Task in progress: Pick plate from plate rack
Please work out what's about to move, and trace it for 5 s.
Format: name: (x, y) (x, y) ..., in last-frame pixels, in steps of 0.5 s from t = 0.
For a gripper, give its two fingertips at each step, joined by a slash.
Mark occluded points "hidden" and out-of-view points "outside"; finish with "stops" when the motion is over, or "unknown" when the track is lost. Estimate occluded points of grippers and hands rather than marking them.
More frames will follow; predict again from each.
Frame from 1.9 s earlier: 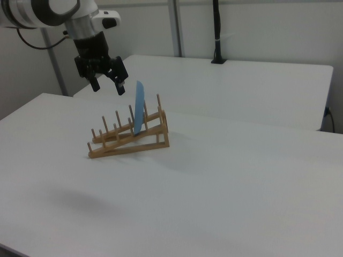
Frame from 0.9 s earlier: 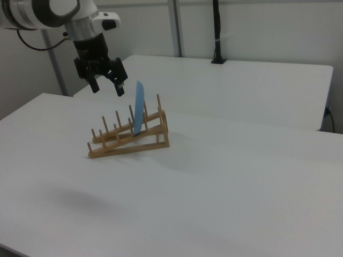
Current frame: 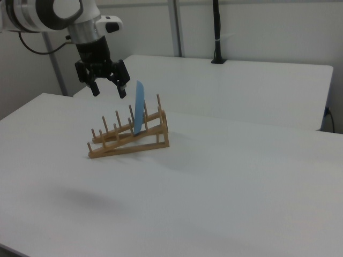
gripper: (123, 97)/(99, 95) (131, 96)/(107, 95) (145, 87)/(124, 84) (149, 89)/(132, 85) (149, 96)/(135, 93) (148, 94)/(137, 92) (146, 91)/(138, 89) (143, 88)/(138, 88) (142, 86)/(139, 86) (148, 87)/(135, 87) (145, 94)/(140, 95)

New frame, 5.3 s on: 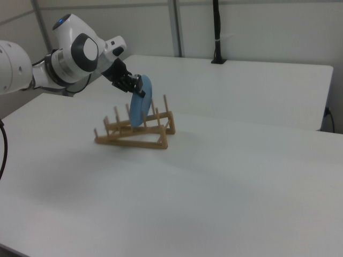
blue plate: (141, 101) (140, 95) (138, 89) (132, 101) (130, 125) (137, 154) (145, 178) (147, 184) (149, 190) (150, 194) (150, 194)
gripper: (144, 95)/(142, 96) (145, 94)/(143, 94) (146, 83)/(144, 83) (138, 88)/(135, 88) (147, 112)/(144, 112) (155, 146)/(152, 145) (167, 171)/(163, 171) (172, 185)/(166, 183) (185, 189)/(159, 181) (178, 153)/(154, 143) (134, 107)/(114, 95)

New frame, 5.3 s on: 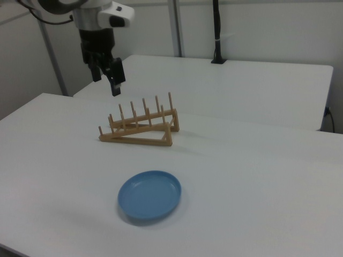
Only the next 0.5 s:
gripper: (117, 95)/(99, 82) (132, 88)/(113, 80)

